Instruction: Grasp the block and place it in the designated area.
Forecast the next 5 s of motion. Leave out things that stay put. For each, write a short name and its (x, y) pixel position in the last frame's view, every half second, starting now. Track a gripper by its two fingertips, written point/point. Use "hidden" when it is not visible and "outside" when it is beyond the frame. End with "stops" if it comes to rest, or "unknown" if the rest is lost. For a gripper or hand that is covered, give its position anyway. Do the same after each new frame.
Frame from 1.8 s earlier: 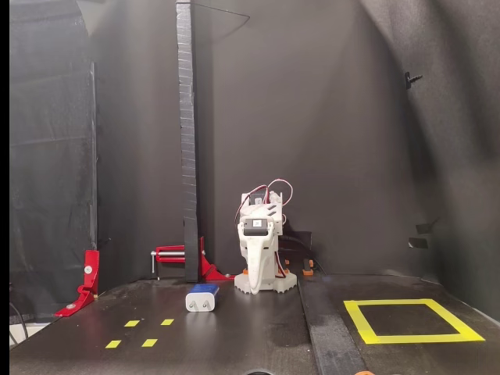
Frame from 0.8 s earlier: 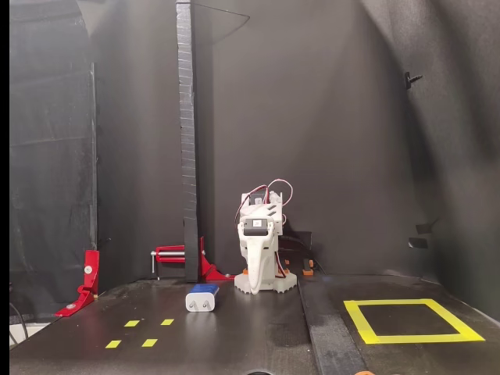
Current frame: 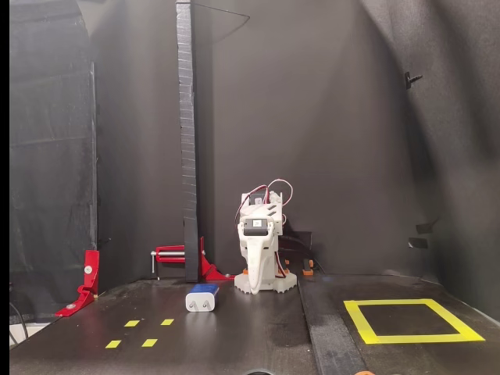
gripper: (255, 295)/(255, 295) (255, 295)/(255, 295) (254, 289)/(254, 289) (250, 221)/(250, 221) (232, 221)/(232, 221) (165, 220)/(165, 220) (148, 216)/(148, 216) (157, 210)/(157, 210) (167, 230)/(167, 230) (180, 241)/(180, 241) (191, 248)/(191, 248)

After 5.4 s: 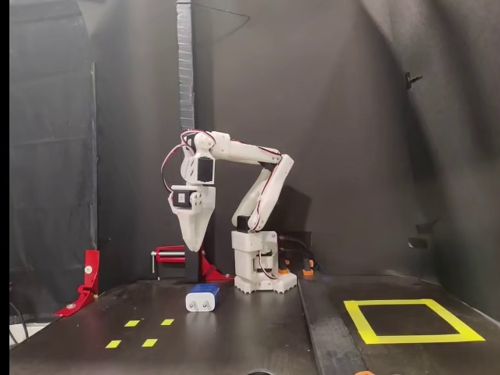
gripper: (194, 251)/(194, 251) (195, 251)/(195, 251) (182, 255)/(182, 255) (192, 256)/(192, 256) (196, 258)/(196, 258) (187, 260)/(218, 262) (182, 256)/(229, 261) (183, 271)/(229, 276) (184, 286)/(230, 292) (184, 294)/(229, 301) (182, 304)/(227, 312)

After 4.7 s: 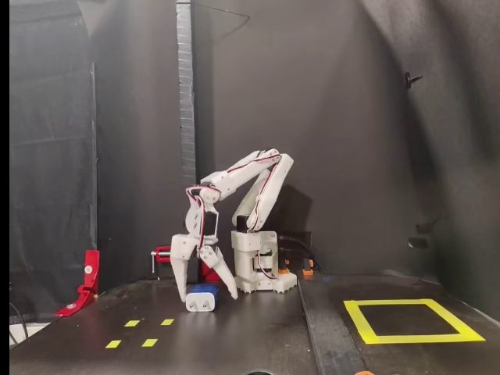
blue and white charger block: (202, 298) (202, 298) (200, 298) (202, 297) (207, 297) (209, 295) (210, 285) (206, 264) (215, 263) (223, 262) (264, 266)
gripper: (183, 299)/(228, 306) (182, 305)/(226, 314) (185, 309)/(220, 315) (189, 308)/(221, 314) (201, 306)/(226, 308) (197, 304)/(222, 306) (196, 292)/(222, 293) (186, 263)/(213, 264) (184, 254)/(211, 256) (203, 268)/(232, 270) (248, 276)/(279, 276)

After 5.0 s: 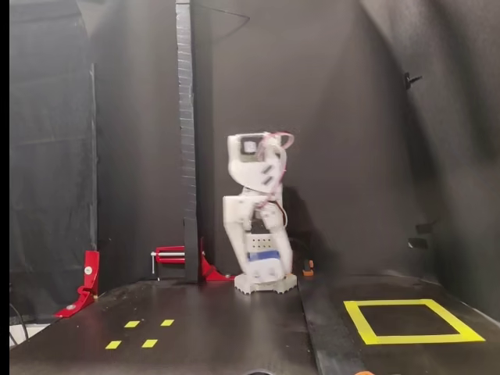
blue and white charger block: (264, 266) (320, 277) (355, 277) (369, 268) (377, 288) (389, 308) (392, 309) stops
gripper: (248, 276)/(279, 276) (302, 287)/(334, 286) (341, 287)/(372, 285) (353, 279)/(384, 277) (360, 295)/(391, 294) (371, 319)/(401, 319) (373, 321)/(404, 322) (375, 318)/(406, 319) (372, 316)/(423, 317) (370, 311)/(422, 312) (358, 266)/(409, 264)

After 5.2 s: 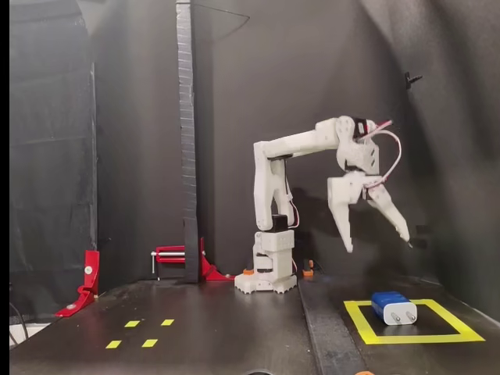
gripper: (352, 252)/(404, 251) (351, 250)/(396, 249) (352, 250)/(353, 250) (351, 250)/(351, 250) (348, 251)/(348, 251) (338, 254)/(338, 254) (266, 263)/(266, 263) (247, 254)/(247, 254) (256, 241)/(256, 241) (262, 245)/(262, 245) (261, 294)/(261, 293)

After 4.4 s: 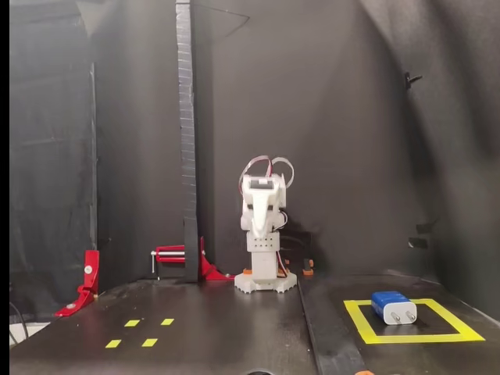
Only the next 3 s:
gripper: (262, 237)/(262, 237) (260, 286)/(260, 285) (261, 296)/(261, 296) stops

